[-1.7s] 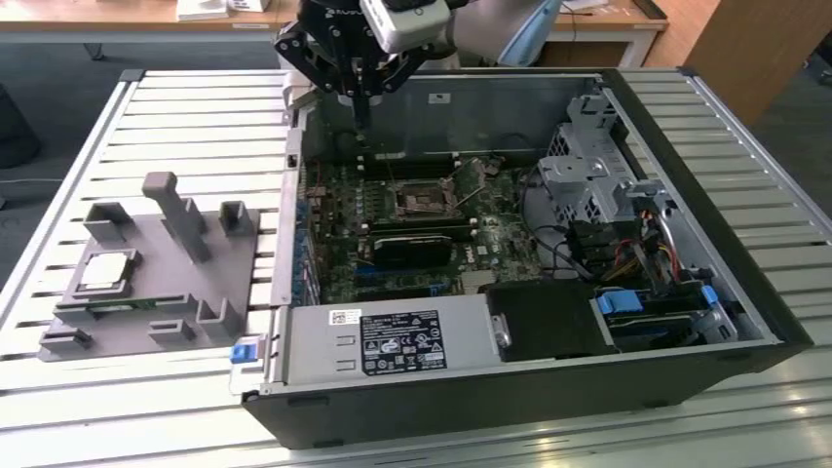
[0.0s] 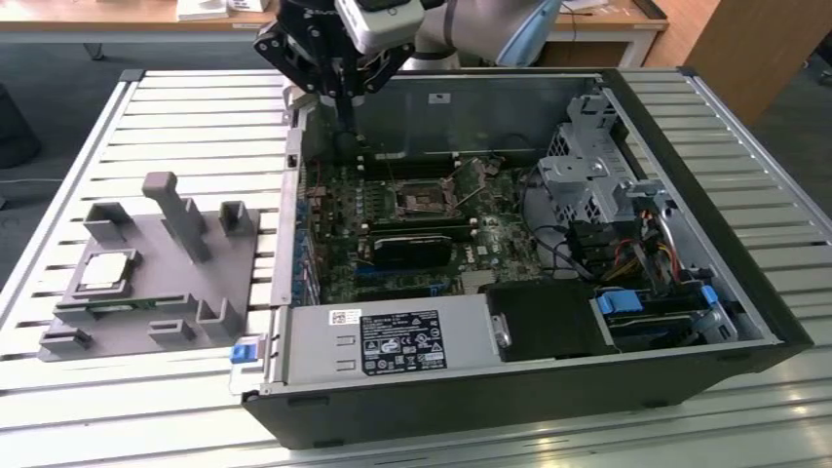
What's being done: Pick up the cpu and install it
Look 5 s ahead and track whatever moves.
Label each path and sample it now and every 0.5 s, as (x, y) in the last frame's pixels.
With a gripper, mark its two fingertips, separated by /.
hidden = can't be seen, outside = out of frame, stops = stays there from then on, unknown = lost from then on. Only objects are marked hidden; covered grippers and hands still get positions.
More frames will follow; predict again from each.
gripper: (349, 137)/(348, 137) (346, 137)/(346, 137) (344, 138)/(343, 138) (341, 138)/(340, 138) (338, 138)/(338, 138) (335, 138)/(334, 138) (330, 138)/(330, 138) (326, 139)/(326, 139) (323, 139)/(322, 139) stops

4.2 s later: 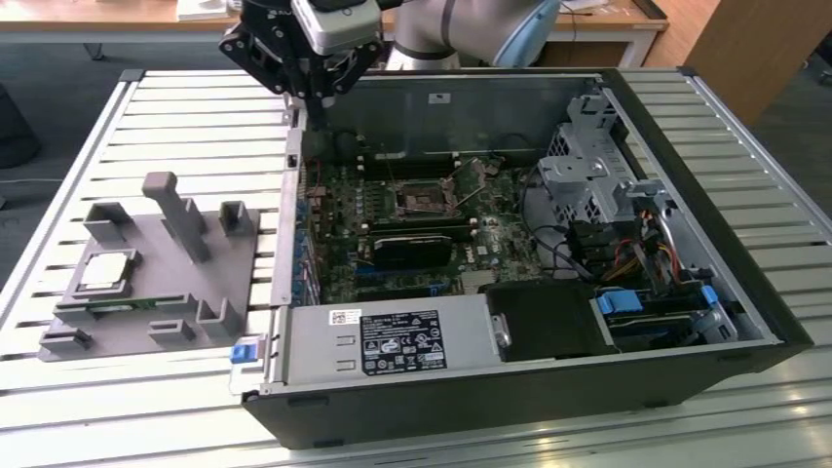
gripper: (322, 139)/(321, 139) (319, 139)/(318, 139) (316, 139)/(315, 139) (313, 139)/(313, 139) (310, 140)/(309, 140) (307, 140)/(306, 140) (303, 140)/(303, 140) (297, 141)/(297, 141) (291, 141)/(290, 141) (284, 142)/(283, 142) (278, 142)/(277, 142)

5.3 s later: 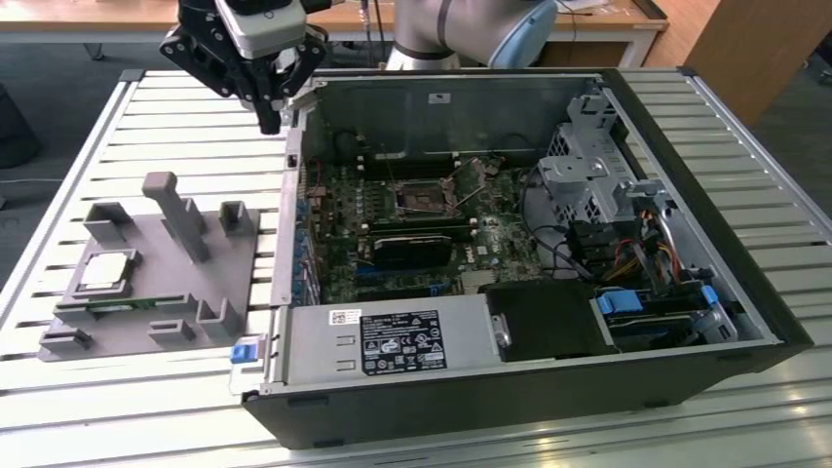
gripper: (275, 142)/(275, 142) (270, 143)/(270, 143) (265, 143)/(265, 143) (261, 143)/(260, 143) (257, 144)/(256, 144) (252, 144)/(251, 144) (247, 144)/(246, 144) (242, 145)/(241, 145) (237, 145)/(237, 145) (233, 145)/(232, 145) (228, 146)/(227, 146)

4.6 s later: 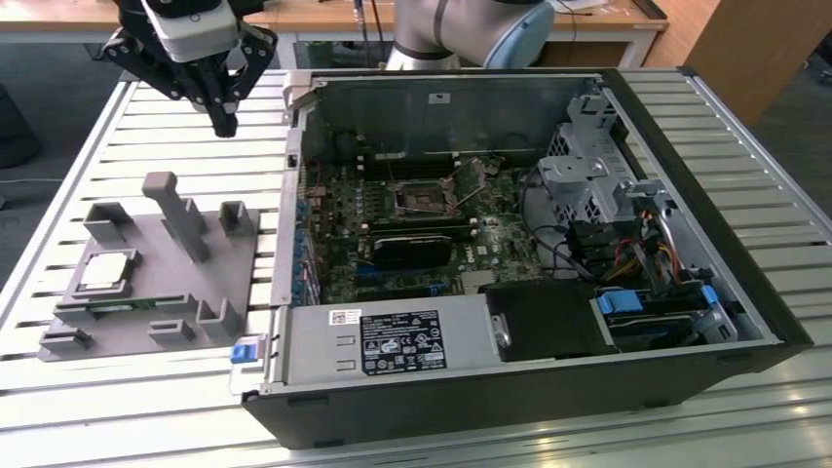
gripper: (232, 146)/(231, 146) (227, 146)/(226, 146) (222, 146)/(221, 146) (217, 147)/(216, 147) (212, 147)/(211, 147) (206, 147)/(205, 147) (201, 148)/(201, 148) (197, 148)/(197, 148) (194, 148)/(193, 148) (190, 149)/(189, 149) (186, 149)/(185, 149)

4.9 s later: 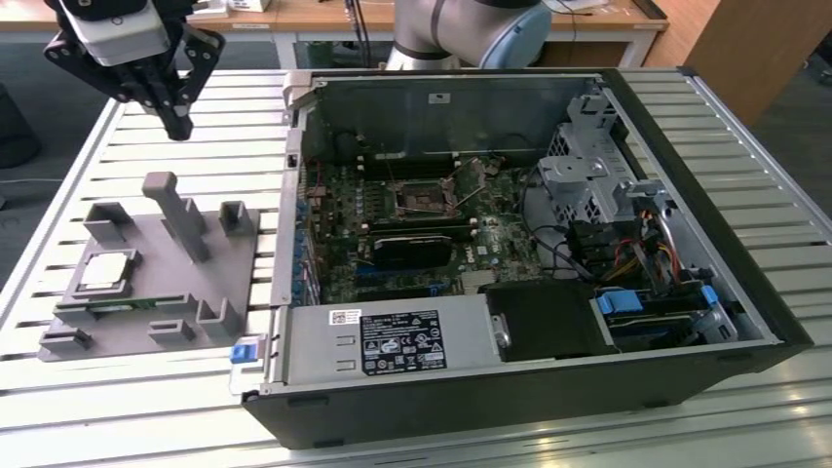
gripper: (186, 149)/(186, 149) (182, 149)/(182, 149) (179, 150)/(178, 150) (175, 150)/(174, 150) (171, 150)/(171, 150) (168, 151)/(167, 151) (165, 151)/(164, 151) (162, 151)/(161, 151) (158, 151)/(158, 151) (155, 152)/(154, 152) (151, 152)/(151, 152)

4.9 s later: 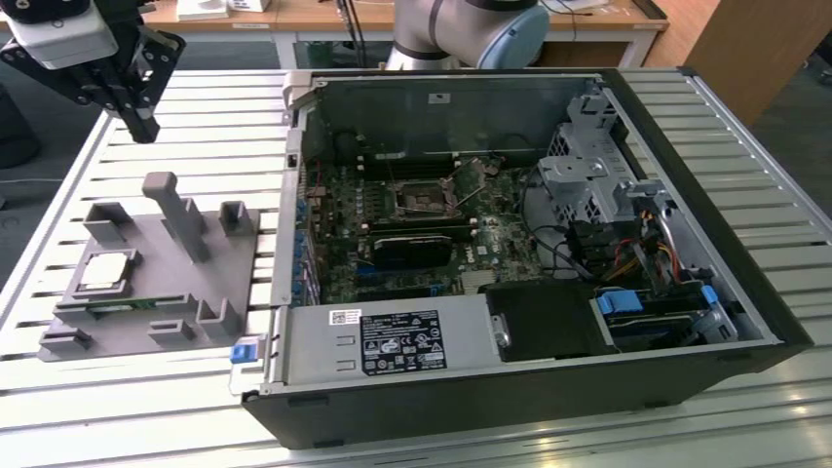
gripper: (152, 152)/(152, 152) (148, 152)/(147, 152) (143, 153)/(142, 153) (138, 153)/(137, 153) (130, 154)/(130, 154) (122, 154)/(121, 154) (114, 155)/(113, 155) (108, 156)/(107, 156) (103, 156)/(102, 156) (98, 157)/(97, 157) (94, 157)/(93, 157)

